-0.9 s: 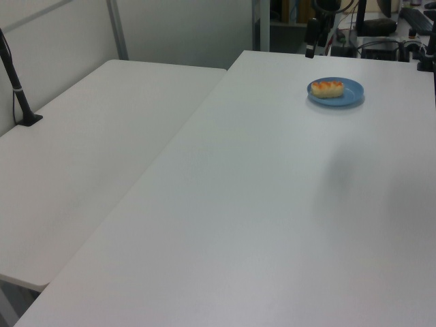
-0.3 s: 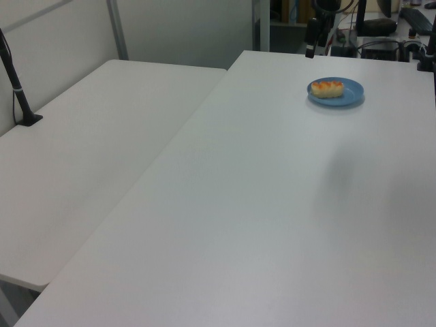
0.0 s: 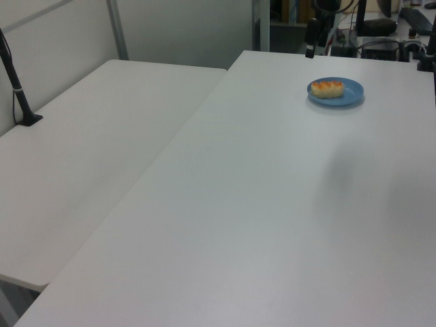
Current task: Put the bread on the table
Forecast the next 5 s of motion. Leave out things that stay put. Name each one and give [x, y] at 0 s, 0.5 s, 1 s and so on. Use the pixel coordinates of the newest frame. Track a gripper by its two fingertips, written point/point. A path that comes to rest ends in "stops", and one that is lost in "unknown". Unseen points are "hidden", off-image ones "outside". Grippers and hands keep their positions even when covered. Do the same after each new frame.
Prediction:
gripper: [321, 47]/[310, 58] [321, 47]/[310, 58] [321, 47]/[310, 58] [321, 47]/[310, 58] [323, 48]/[312, 59] [325, 47]/[313, 58] [327, 43]/[319, 54] [345, 39]/[346, 51] [332, 62]/[331, 76] [330, 73]/[327, 88] [333, 82]/[331, 94]

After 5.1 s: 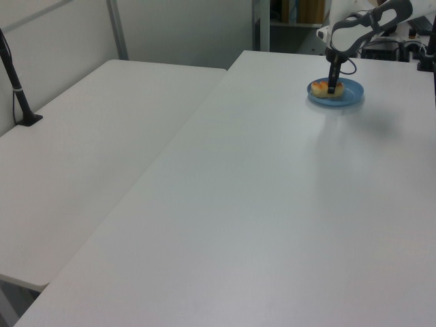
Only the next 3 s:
yellow bread with orange top: [328, 89] [320, 81] [291, 110] [278, 145] [277, 151] stops
gripper: [332, 85]/[331, 93] [327, 69]/[327, 76] [297, 105]/[294, 114] [285, 143]/[280, 153] [284, 133]/[274, 151] [316, 69]/[300, 83] [334, 34]/[319, 46]

